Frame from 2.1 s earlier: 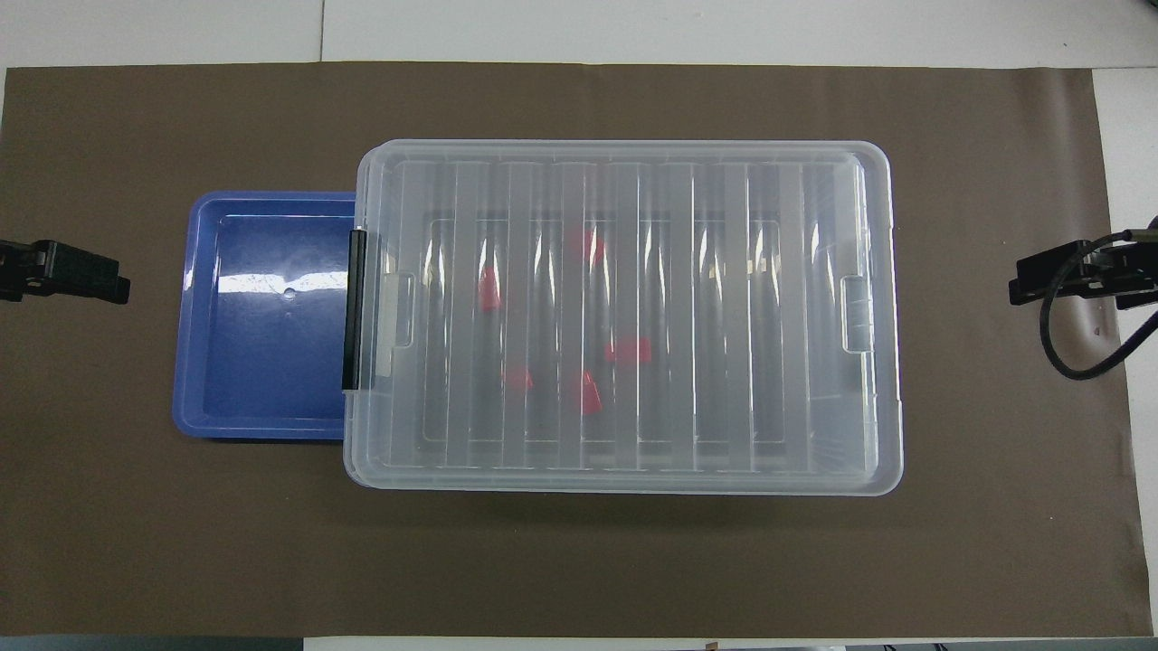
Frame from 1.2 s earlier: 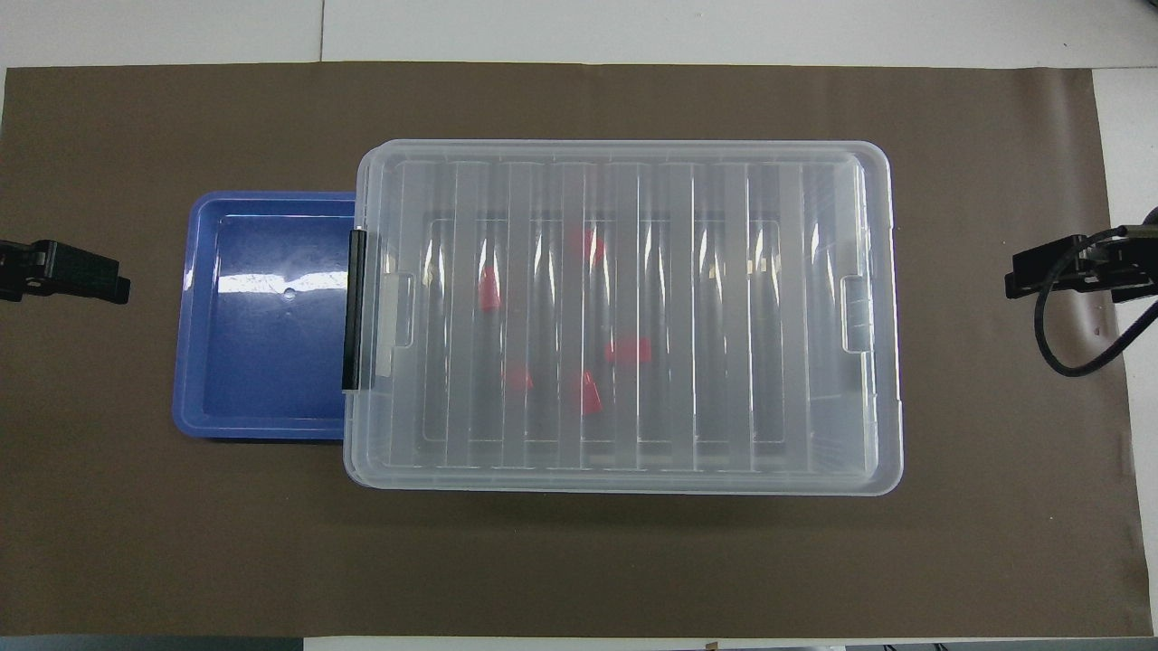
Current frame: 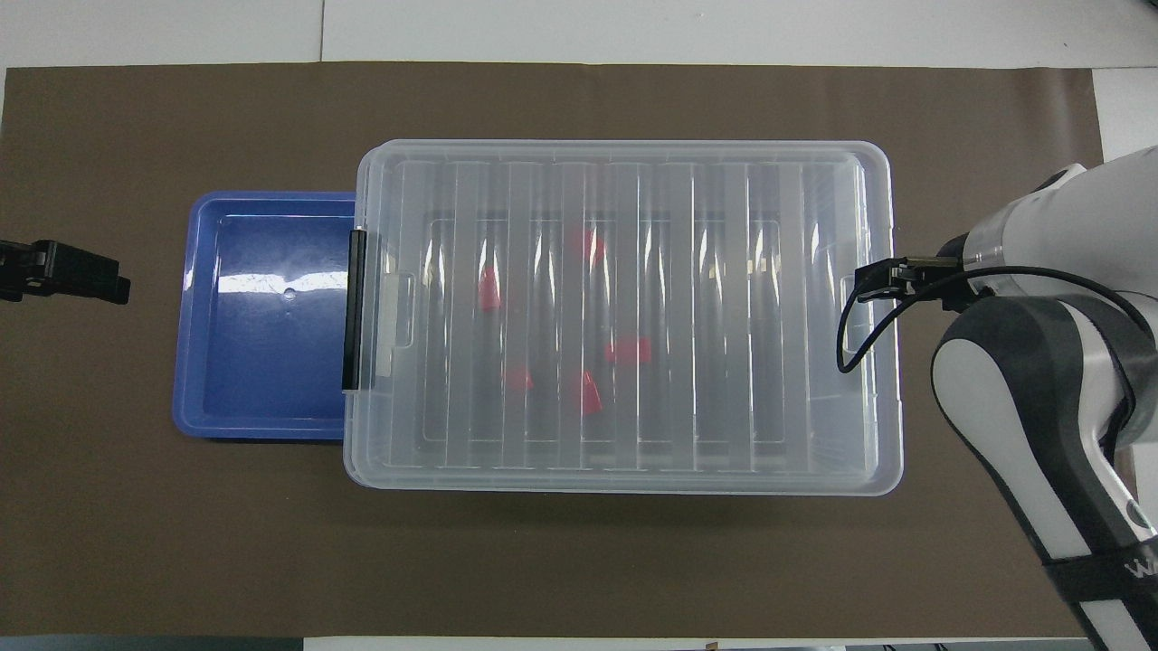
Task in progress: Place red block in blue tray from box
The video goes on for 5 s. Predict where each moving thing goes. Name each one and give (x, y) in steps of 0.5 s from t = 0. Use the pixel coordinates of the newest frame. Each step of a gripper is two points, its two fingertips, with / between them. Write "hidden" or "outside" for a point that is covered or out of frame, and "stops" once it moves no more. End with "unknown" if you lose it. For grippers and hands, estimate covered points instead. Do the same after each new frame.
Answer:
clear plastic lid: (624, 315) (627, 315) (681, 315) (733, 316) (773, 317) (799, 318) (809, 318) stops
robot's left gripper: (111, 288)/(9, 287) (111, 288)/(9, 287) (111, 288)/(9, 287) (111, 288)/(9, 287) (112, 289)/(10, 288) (148, 282)/(47, 279) (335, 288)/(243, 280) (451, 304)/(373, 298) (496, 297)/(425, 296) (509, 303)/(443, 305) (516, 292)/(455, 296)
robot's right gripper: (939, 301)/(863, 294) (953, 305)/(878, 301) (998, 306)/(924, 307) (1052, 306)/(978, 313) (1096, 307)/(1022, 317) (1120, 309)/(1047, 322) (1127, 311)/(1053, 323) (1134, 291)/(1057, 307) (1156, 284)/(1065, 295) (1145, 303)/(1050, 310) (1133, 298)/(1039, 303)

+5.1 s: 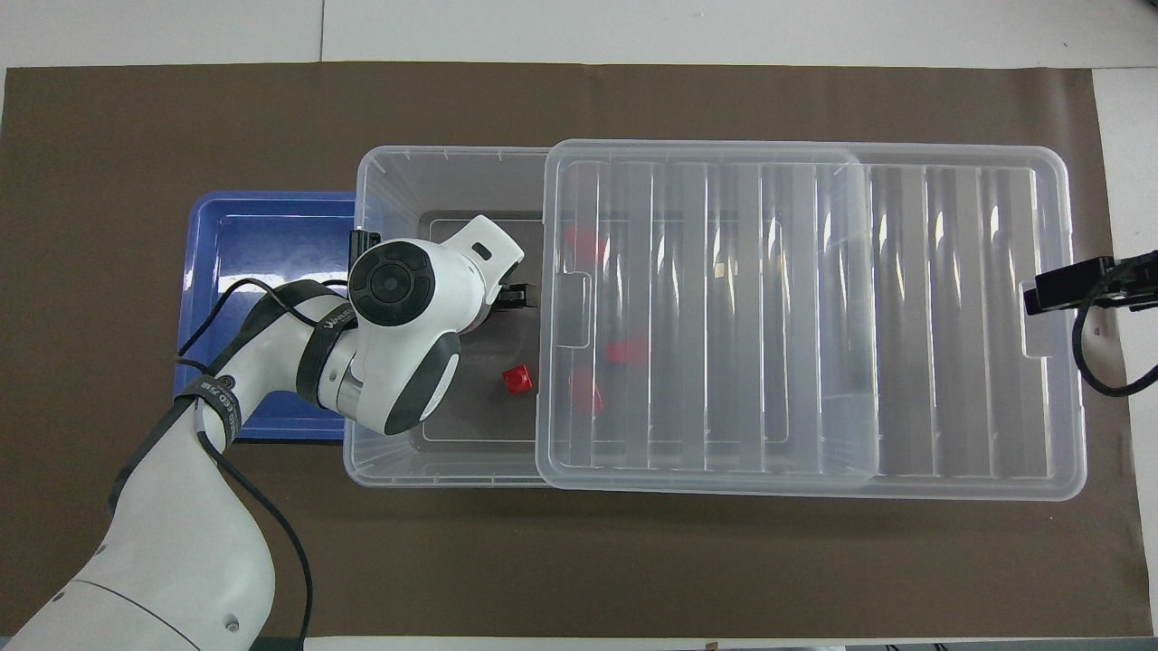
clear plastic lid: (809, 318) (809, 318) (809, 318) (809, 318) (809, 318) (808, 318) (802, 316) (763, 315) (713, 315) (676, 315) (655, 315)
red block: hidden hidden hidden (443, 300) (276, 284) (263, 295) (277, 300) stops
robot's left gripper: (516, 292)/(455, 296) (498, 295)/(476, 296) (469, 299)/(444, 301) (417, 308)/(389, 311) (289, 297)/(260, 298) (283, 314)/(258, 315) (288, 307)/(265, 309) (285, 305)/(262, 307) (291, 303)/(238, 307) (272, 282)/(203, 286) (195, 263)/(107, 268)
robot's right gripper: (1132, 298)/(1036, 302) (1130, 298)/(1034, 300) (1128, 300)/(1033, 302) (1149, 301)/(1107, 308) (1117, 307)/(1116, 307) (1088, 300)/(1087, 300) (1073, 305)/(1072, 305) (1032, 299)/(1031, 299) (977, 302)/(977, 302) (939, 301)/(939, 301) (921, 301)/(921, 301)

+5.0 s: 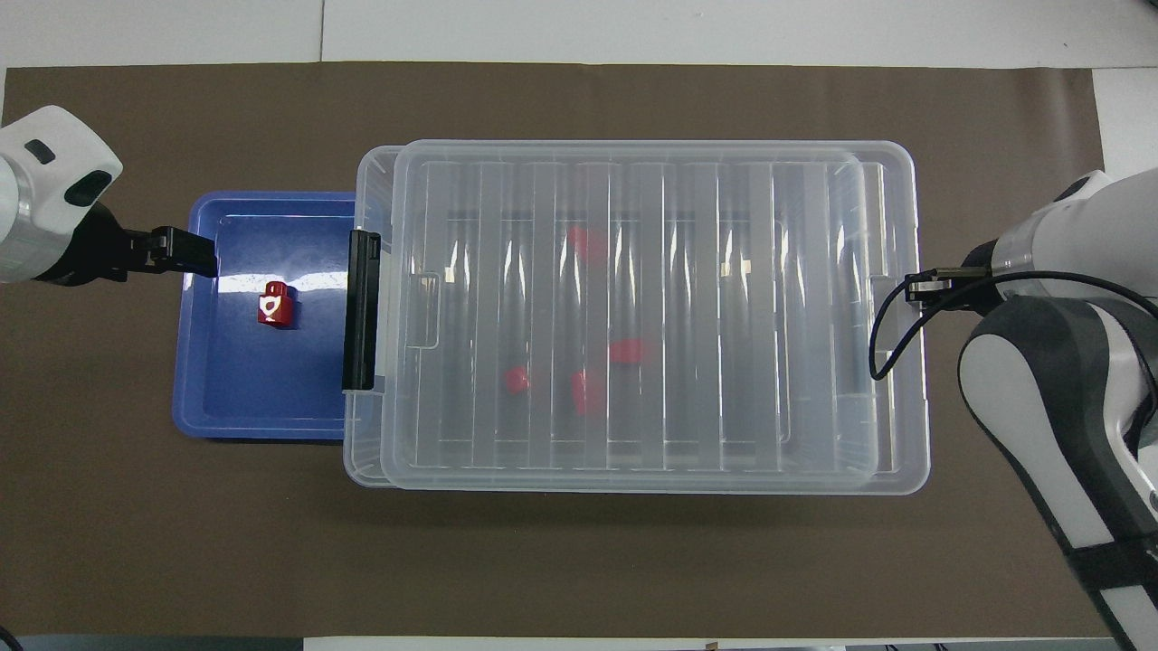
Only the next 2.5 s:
clear plastic lid: (655, 315) (636, 315) (625, 315) stops
robot's left gripper: (195, 263)/(107, 268) (115, 262)/(15, 272) (103, 290)/(3, 298) stops
robot's right gripper: (921, 301)/(921, 301) (905, 303)/(905, 303) (897, 304)/(896, 304) (925, 304)/(924, 304) (1046, 312)/(1012, 309) (1108, 310)/(1009, 300)

